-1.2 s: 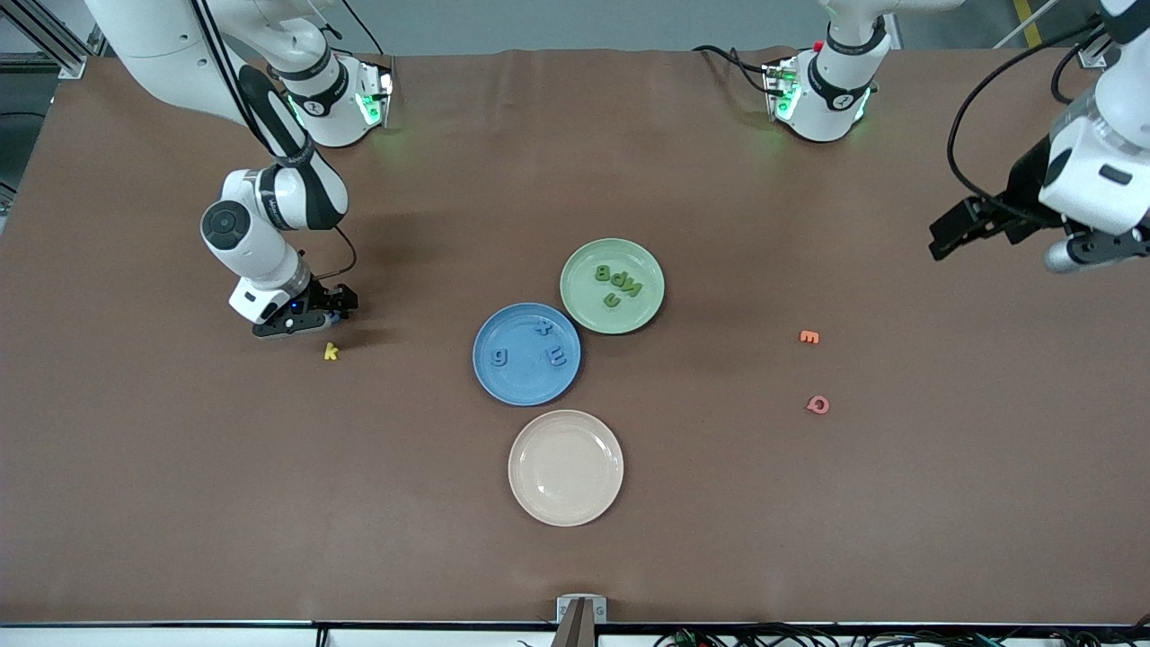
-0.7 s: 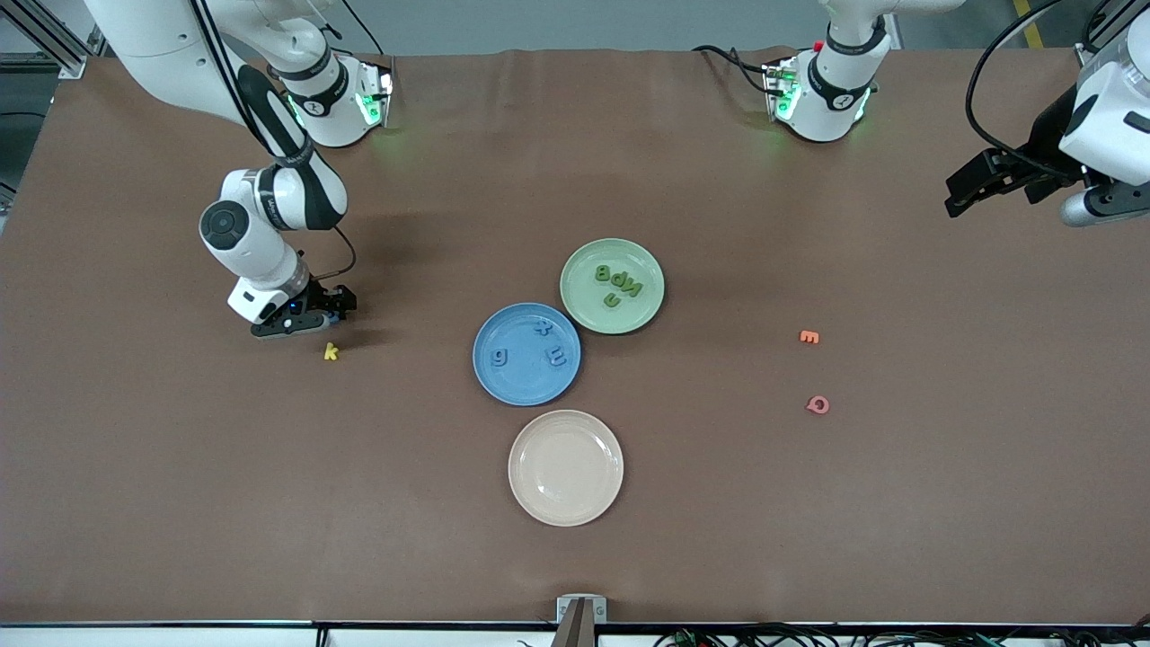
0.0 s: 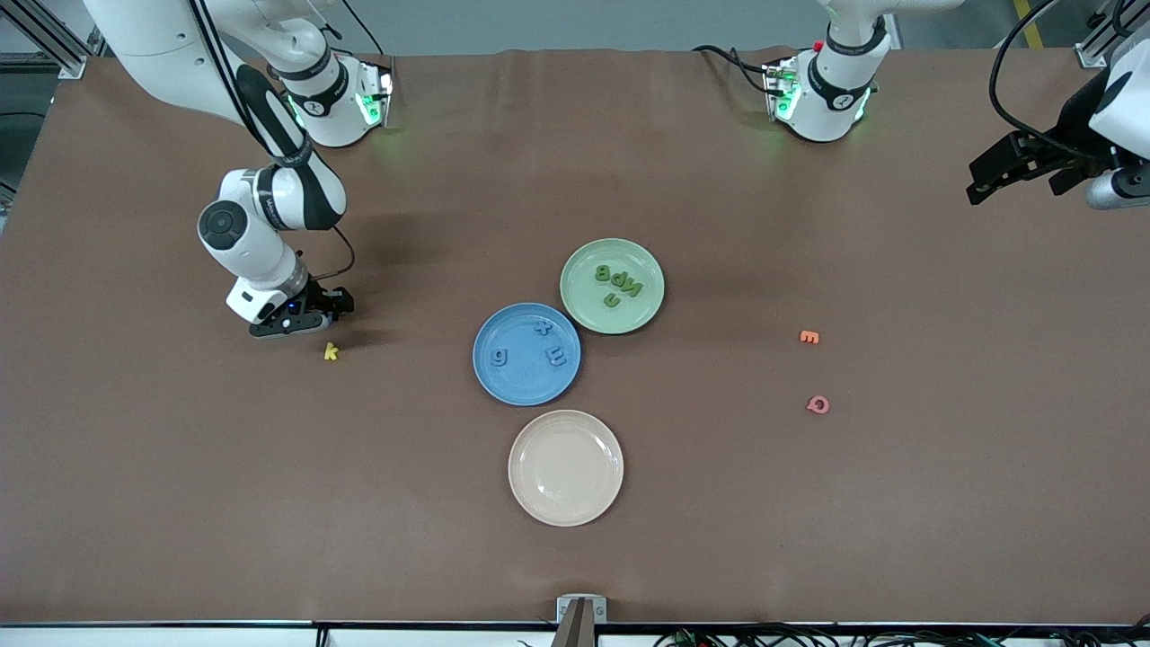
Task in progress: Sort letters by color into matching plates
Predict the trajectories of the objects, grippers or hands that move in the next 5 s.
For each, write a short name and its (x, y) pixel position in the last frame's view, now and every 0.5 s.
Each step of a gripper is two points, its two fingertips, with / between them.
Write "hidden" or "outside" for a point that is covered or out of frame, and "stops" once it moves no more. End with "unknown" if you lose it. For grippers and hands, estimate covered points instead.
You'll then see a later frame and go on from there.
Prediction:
robot's right gripper: (316, 322)/(339, 318) (317, 322)/(337, 319) (317, 322)/(337, 319) (349, 319)/(370, 319) (436, 312)/(457, 316) (482, 325)/(502, 331) (500, 342)/(519, 350) (509, 338)/(528, 346) (512, 334)/(531, 342) (509, 333)/(533, 343) (499, 328)/(542, 345)

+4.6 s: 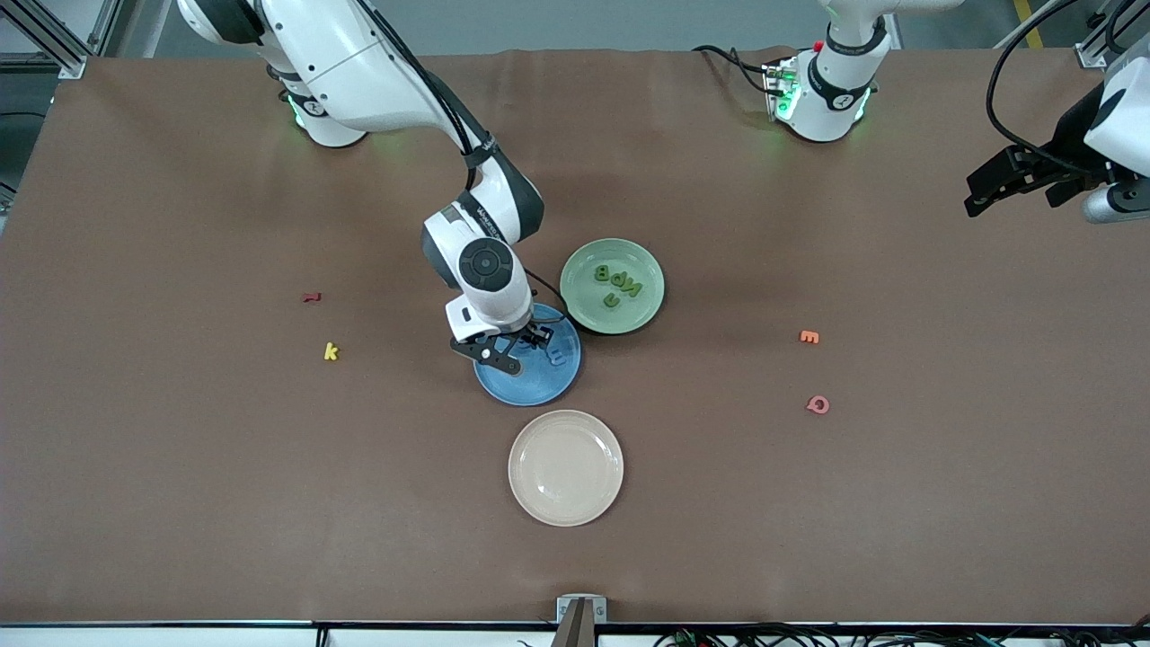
robot's right gripper: (506, 332)/(535, 343) (500, 328)/(542, 345) (476, 336)/(521, 353) (385, 347)/(437, 359) (290, 338)/(348, 343) (163, 306)/(227, 311) (103, 288)/(171, 297) (73, 291)/(144, 296) (87, 280)/(157, 279) (74, 281)/(144, 280) (68, 263)/(140, 263)

